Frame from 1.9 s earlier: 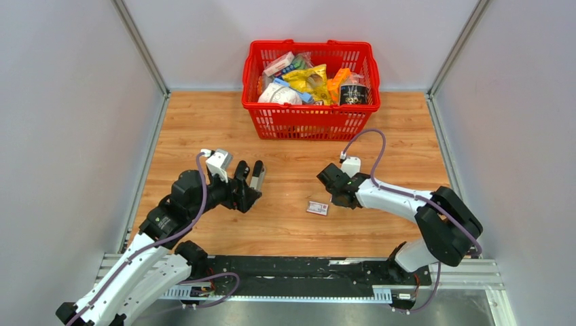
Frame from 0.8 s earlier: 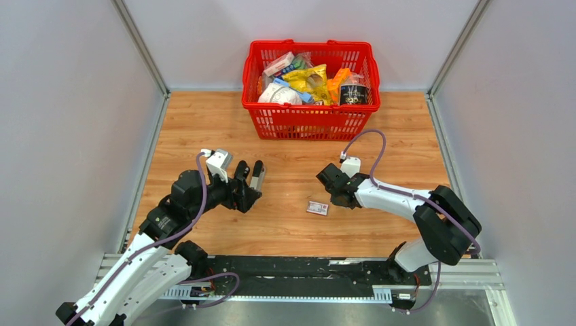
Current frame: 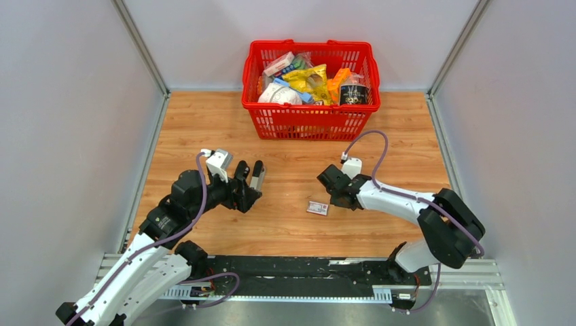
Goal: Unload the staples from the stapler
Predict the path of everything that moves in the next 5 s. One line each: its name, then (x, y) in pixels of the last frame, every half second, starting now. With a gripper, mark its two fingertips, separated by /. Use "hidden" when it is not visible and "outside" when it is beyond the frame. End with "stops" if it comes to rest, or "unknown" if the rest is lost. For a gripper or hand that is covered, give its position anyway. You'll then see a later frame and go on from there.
robot's left gripper: (241, 183)/(261, 192) (244, 184)/(263, 193) (249, 185)/(269, 192) (254, 185)/(273, 192) (256, 186)/(274, 193) (257, 187)/(275, 193) (258, 187)/(277, 193) stops
robot's right gripper: (338, 199)/(345, 200) (342, 194)/(351, 196) (350, 198)/(359, 200) (349, 199)/(355, 200) stops

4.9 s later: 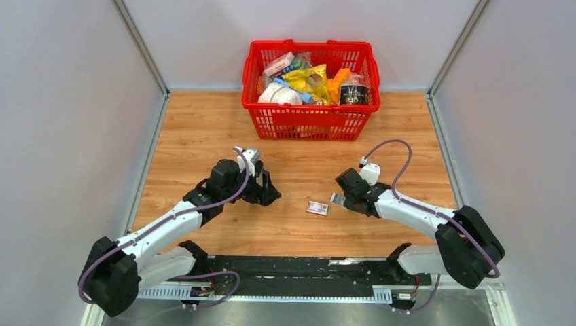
small tray of silver staples: (340, 200) (340, 200) (340, 200) (340, 200) (340, 202) (341, 207) (340, 210) (338, 212) (336, 212) (333, 211) (329, 209)
robot's left gripper: (263, 188)/(280, 194) (263, 188)/(280, 194) (263, 188)/(280, 194) (264, 190)/(282, 196) (272, 202)/(289, 209) (279, 203)/(293, 209) (293, 204)/(293, 204) (301, 204)/(301, 204) (305, 206)/(305, 206) (309, 209)/(309, 209) (310, 210)/(310, 210)
robot's right gripper: (351, 202)/(356, 203) (350, 201)/(354, 203) (349, 201)/(352, 202) (349, 201)/(349, 201) (349, 202)/(349, 202) (351, 208)/(351, 208) (349, 211)/(349, 211) (347, 212)/(347, 212) (346, 212)/(346, 212) (344, 210)/(344, 210) (342, 208)/(342, 208)

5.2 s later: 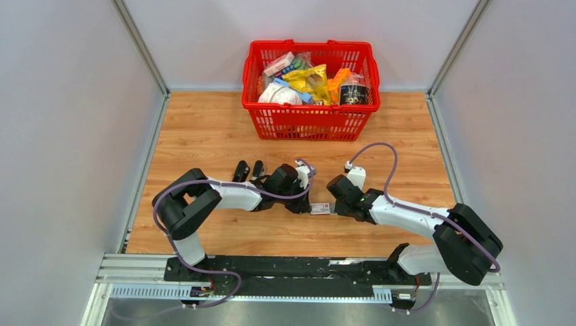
robot's left gripper: (311, 211)/(311, 211) (312, 211)/(312, 211) (312, 212)/(312, 212) (313, 213)/(313, 213) (310, 216)/(310, 216) (310, 216)/(310, 216) (312, 216)/(312, 216) (313, 215)/(313, 215) (313, 215)/(313, 215) (300, 213)/(301, 214) (285, 196)/(297, 204)
robot's right gripper: (340, 207)/(340, 207) (333, 207)/(333, 207) (330, 207)/(331, 207) (335, 208)/(340, 208) (342, 209)/(345, 210) (341, 211)/(341, 211) (335, 209)/(335, 209) (332, 208)/(332, 208) (334, 211)/(336, 211) (338, 207)/(352, 208) (337, 194)/(364, 196)

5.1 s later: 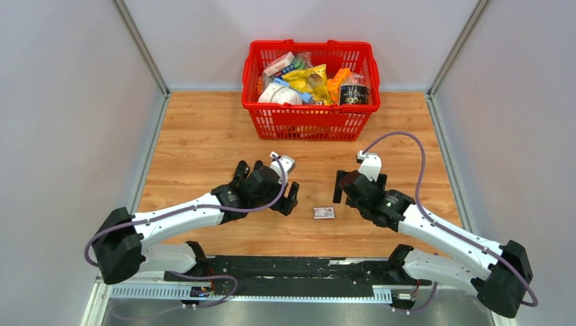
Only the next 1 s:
robot's left gripper: (279, 192)/(297, 202) (267, 186)/(286, 196) (251, 184)/(271, 193)
robot's right gripper: (339, 191)/(366, 193) (341, 185)/(369, 187) (346, 178)/(375, 180)

